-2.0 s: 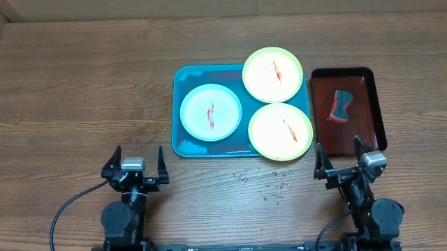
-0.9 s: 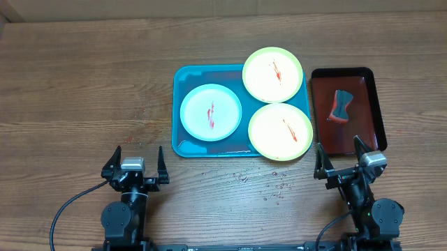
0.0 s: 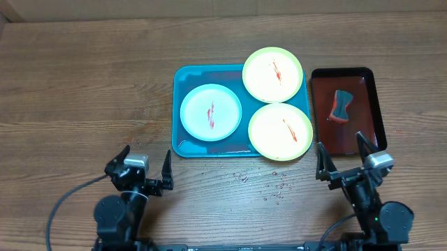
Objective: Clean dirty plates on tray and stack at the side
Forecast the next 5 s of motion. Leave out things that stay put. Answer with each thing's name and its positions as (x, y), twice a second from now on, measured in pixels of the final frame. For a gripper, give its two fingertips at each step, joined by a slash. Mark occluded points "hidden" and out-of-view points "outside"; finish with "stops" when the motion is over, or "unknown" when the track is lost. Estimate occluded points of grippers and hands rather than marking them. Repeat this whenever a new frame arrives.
robot's left gripper: (130, 146)/(168, 151) (139, 119)/(175, 123) (169, 101)/(202, 106) (175, 115)/(191, 113) (183, 116)/(188, 115) (187, 109)/(187, 109) (188, 105)/(188, 105) (188, 111)/(188, 111) stops
robot's right gripper: (319, 140)/(357, 131) (323, 110)/(361, 105) (312, 92)/(345, 94) (307, 94)/(332, 97) (308, 94)/(332, 97) (310, 95)/(336, 98) (311, 97)/(335, 100) (314, 98)/(337, 102) (335, 90)/(355, 99) (337, 73)/(354, 79) (334, 102)/(350, 106)

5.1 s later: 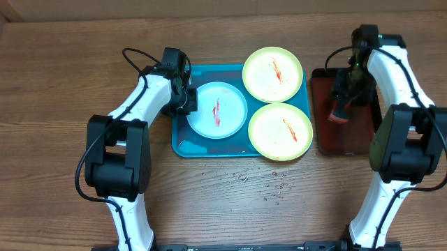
red and dark green sponge: (341, 106) (340, 105) (329, 89) (277, 89) (229, 104) (222, 112) (214, 119) (223, 108) (231, 96) (221, 101) (231, 112)
robot's right gripper: (334, 104)/(350, 108) (338, 112)/(339, 113) (335, 97)/(335, 97) (257, 87)/(257, 87) (231, 113)/(231, 113) (219, 120)/(219, 120) (207, 130)/(207, 130) (243, 101)/(243, 101) (225, 99)/(226, 99) (208, 110)/(208, 110) (237, 112)/(238, 112)

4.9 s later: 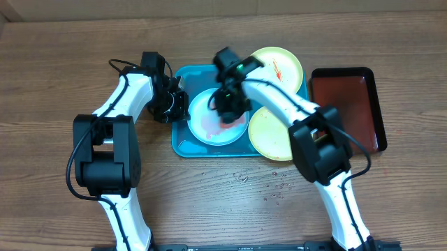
light blue plate: (218, 116) (218, 116) (214, 117) (214, 119) (217, 116) (214, 112) (214, 116) (216, 117) (217, 116) (218, 117) (209, 102)
red and dark green sponge: (230, 113) (237, 109) (222, 116) (210, 134) (234, 118) (228, 100) (204, 114) (221, 109) (232, 106) (235, 106) (242, 82)
robot's left gripper: (189, 118)/(189, 118) (188, 118)/(189, 118) (186, 119)/(186, 119) (186, 119)/(186, 119) (187, 119)/(187, 119) (186, 120)/(186, 120) (186, 120)/(186, 120) (187, 120)/(187, 120) (184, 121)/(192, 120) (192, 120)/(192, 120) (181, 103)/(181, 103)
robot's right gripper: (227, 118)/(227, 118) (236, 114)/(236, 114) (218, 122)/(218, 122) (212, 142)/(212, 142) (236, 122)/(236, 122) (227, 103)/(227, 103) (203, 118)/(203, 118) (223, 115)/(223, 115) (238, 109)/(238, 109) (234, 109)/(234, 109) (238, 92)/(238, 93)

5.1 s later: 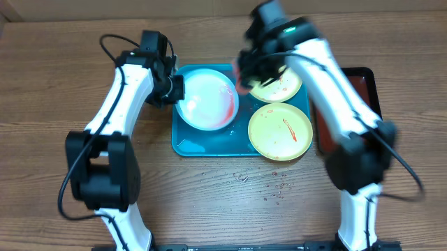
light blue plate: (207, 99) (193, 98) (190, 81) (190, 66) (192, 67) (200, 79) (208, 98) (168, 90) (126, 94) (129, 108) (129, 110)
red and dark green sponge: (244, 77) (311, 55) (322, 56) stops
robot's left gripper: (176, 99)/(176, 99) (163, 93)/(163, 93) (176, 76)/(176, 76) (178, 64)/(178, 64) (178, 65)/(178, 65) (187, 74)/(188, 74) (181, 92)/(181, 92) (133, 96)/(133, 96) (99, 112)/(99, 112) (104, 128)/(106, 126) (97, 130)/(114, 118)
robot's right gripper: (246, 79)/(246, 79) (312, 58)/(313, 58) (320, 61)/(321, 61) stops

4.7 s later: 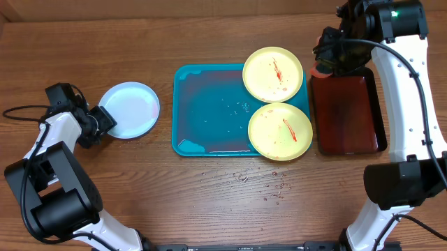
yellow plate: (272, 75) (272, 75) (272, 75) (274, 74) (276, 74) (276, 74) (278, 77) (246, 77) (229, 94) (223, 107) (223, 109)
red and dark green sponge: (322, 58) (322, 57) (322, 57) (322, 59) (323, 60) (323, 61) (323, 61) (322, 58) (286, 70) (252, 86) (239, 97)
robot's left gripper: (98, 136)/(113, 123) (104, 97)/(126, 87) (210, 67)/(231, 64) (250, 92)/(265, 90) (243, 85)/(255, 83) (245, 81)/(251, 80) (248, 80)/(248, 80) (218, 81)/(218, 81) (198, 104)/(198, 104) (194, 114)/(194, 114) (193, 115)/(197, 114)
robot's right gripper: (321, 64)/(322, 64) (321, 63)/(321, 63) (321, 63)/(321, 63) (322, 66)/(322, 66) (322, 67)/(322, 67) (322, 67)/(322, 67) (322, 67)/(322, 67) (321, 65)/(321, 65) (285, 67)/(285, 67) (247, 92)/(247, 92) (239, 107)/(240, 107)

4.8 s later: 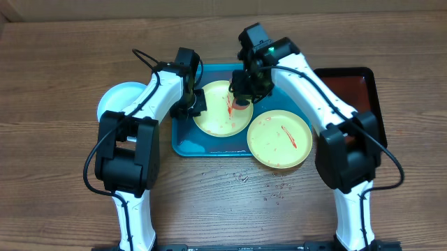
yellow plate: (223, 109) (222, 108) (222, 108) (222, 109) (223, 110) (221, 110) (219, 109) (216, 107) (212, 105) (211, 110) (212, 114)
red and dark green sponge: (240, 95) (239, 101) (238, 108) (239, 106) (241, 104) (240, 107) (235, 111) (232, 109) (223, 97) (210, 108) (218, 112)
robot's left gripper: (193, 116)/(196, 115) (195, 114)/(195, 114) (194, 113)/(194, 113) (195, 115)/(195, 115) (196, 116)/(196, 116) (191, 115)/(191, 115) (191, 115)/(191, 115) (189, 115)/(189, 115) (185, 117)/(185, 117) stops
robot's right gripper: (240, 100)/(240, 100) (238, 106)/(238, 106) (237, 112)/(237, 112) (218, 124)/(218, 124) (244, 117)/(244, 117) (231, 104)/(231, 104) (203, 124)/(203, 124) (240, 112)/(240, 112) (219, 100)/(219, 100) (209, 112)/(209, 112) (225, 122)/(225, 122)

